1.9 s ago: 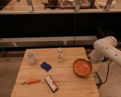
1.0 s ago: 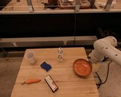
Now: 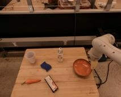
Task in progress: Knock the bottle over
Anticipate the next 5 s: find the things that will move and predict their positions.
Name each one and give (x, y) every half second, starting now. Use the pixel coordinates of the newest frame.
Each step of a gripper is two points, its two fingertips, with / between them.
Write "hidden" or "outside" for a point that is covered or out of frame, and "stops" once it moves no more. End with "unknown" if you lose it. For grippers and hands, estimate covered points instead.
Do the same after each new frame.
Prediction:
robot's right gripper: (92, 67)/(89, 54) (90, 65)/(87, 52) (88, 63)/(85, 50) (87, 60)/(84, 48) (86, 58)/(82, 46) (85, 57)/(82, 45) (84, 55)/(81, 44) (83, 52)/(80, 45) (82, 49)/(81, 46) (81, 47)/(80, 46) (80, 47)/(79, 45)

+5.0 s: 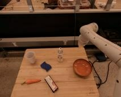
robot's right gripper: (80, 47)/(79, 45) (79, 46)/(78, 44) (78, 45)/(78, 44) (78, 45)/(77, 43) (76, 44)/(76, 43) (75, 44)/(75, 42) (75, 44)/(74, 42) (73, 43)/(73, 42) (71, 44)/(70, 42) (68, 45)/(68, 43) (65, 47)/(65, 46)

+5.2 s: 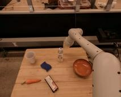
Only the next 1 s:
clear plastic bottle with white cap: (60, 55) (59, 56) (53, 60)
robot's right gripper: (64, 48)/(64, 47) (62, 51)/(62, 49) (62, 53)/(61, 51)

